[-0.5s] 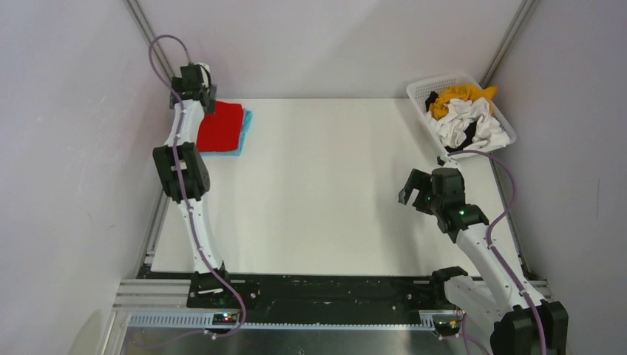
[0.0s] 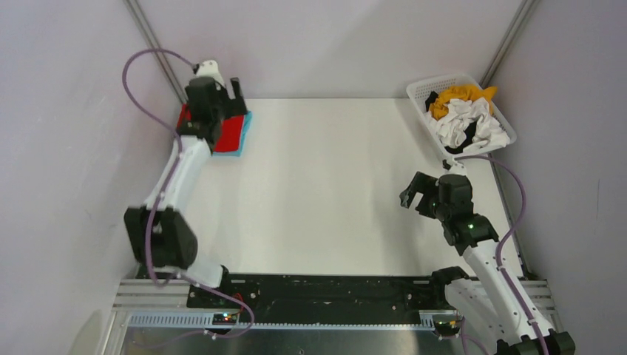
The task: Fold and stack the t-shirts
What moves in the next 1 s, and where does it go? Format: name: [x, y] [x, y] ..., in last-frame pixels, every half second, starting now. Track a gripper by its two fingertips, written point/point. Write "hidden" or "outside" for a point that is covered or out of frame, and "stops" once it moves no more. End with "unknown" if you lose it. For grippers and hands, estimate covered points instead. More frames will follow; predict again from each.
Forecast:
robot's left gripper: [211, 106]/[239, 101] [256, 187]/[282, 185] [241, 195]/[267, 189]
robot's right gripper: [402, 195]/[428, 203] [403, 202]/[428, 212] [411, 201]/[436, 214]

